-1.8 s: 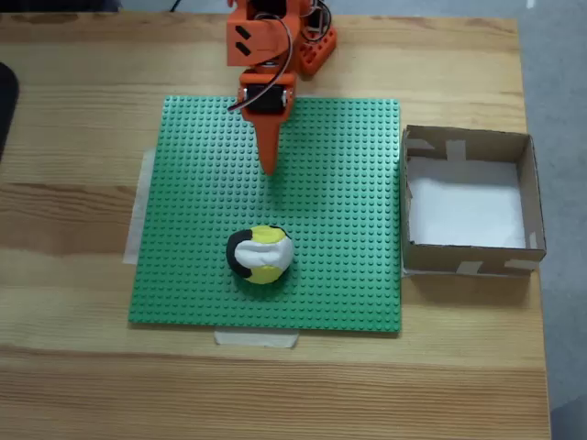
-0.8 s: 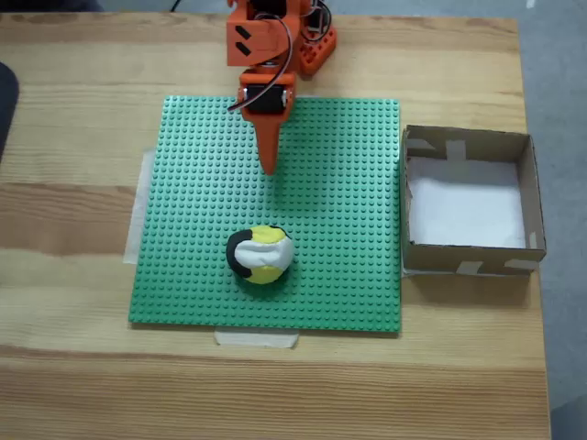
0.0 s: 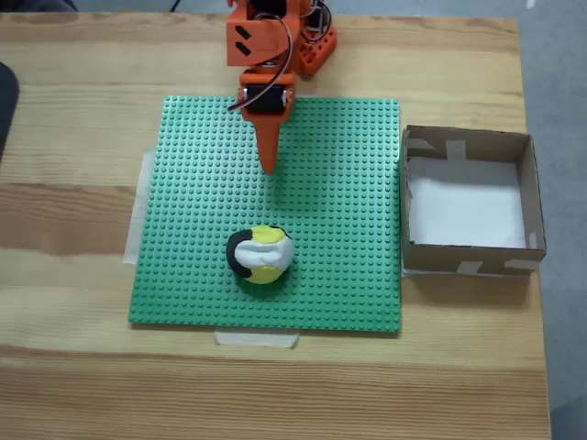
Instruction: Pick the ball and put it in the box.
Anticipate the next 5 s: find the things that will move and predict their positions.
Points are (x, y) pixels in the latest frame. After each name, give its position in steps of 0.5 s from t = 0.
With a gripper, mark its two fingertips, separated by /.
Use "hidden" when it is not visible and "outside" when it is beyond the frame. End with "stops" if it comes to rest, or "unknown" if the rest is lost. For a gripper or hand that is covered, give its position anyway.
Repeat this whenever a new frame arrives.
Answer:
orange gripper: (269, 174)/(269, 170) (269, 174)/(269, 170) (264, 174)/(264, 170) (259, 175)/(260, 170) (256, 176)/(257, 171) (249, 171)/(250, 168) (249, 162)/(249, 159) (237, 164)/(238, 160) (230, 180)/(232, 175) (248, 212)/(250, 203) (249, 235)/(254, 213)

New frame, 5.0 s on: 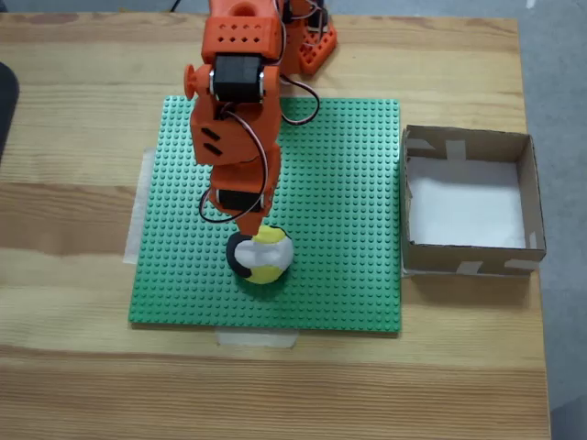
yellow, black and white ball: (260, 255) (260, 255) (260, 256) (260, 258) (259, 258) (259, 258) (278, 250) (325, 230) (373, 210) (417, 193) (454, 180)
orange gripper: (249, 235)/(254, 213) (248, 253)/(254, 214) (250, 258)/(255, 221) (252, 264)/(257, 227) (253, 265)/(257, 232) (253, 260)/(256, 233) (272, 248)/(273, 226) (320, 227)/(318, 206) (368, 205)/(362, 186) (412, 188)/(402, 170) (450, 176)/(437, 161)

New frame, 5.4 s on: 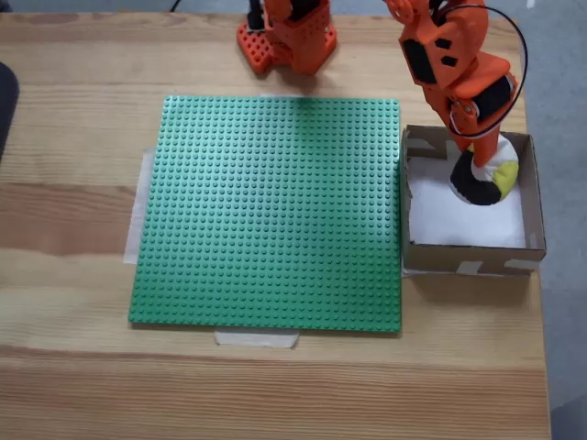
yellow, black and white ball: (484, 170) (480, 179) (476, 187) (460, 211) stops
orange gripper: (480, 166)/(465, 153) (478, 175)/(463, 161) (481, 177)/(465, 164) (493, 179)/(475, 168) (478, 175)/(463, 165) (444, 165)/(435, 158) (410, 155)/(407, 151) (331, 175)/(330, 170) (274, 171)/(274, 168) (259, 170)/(259, 166) (267, 174)/(267, 170)

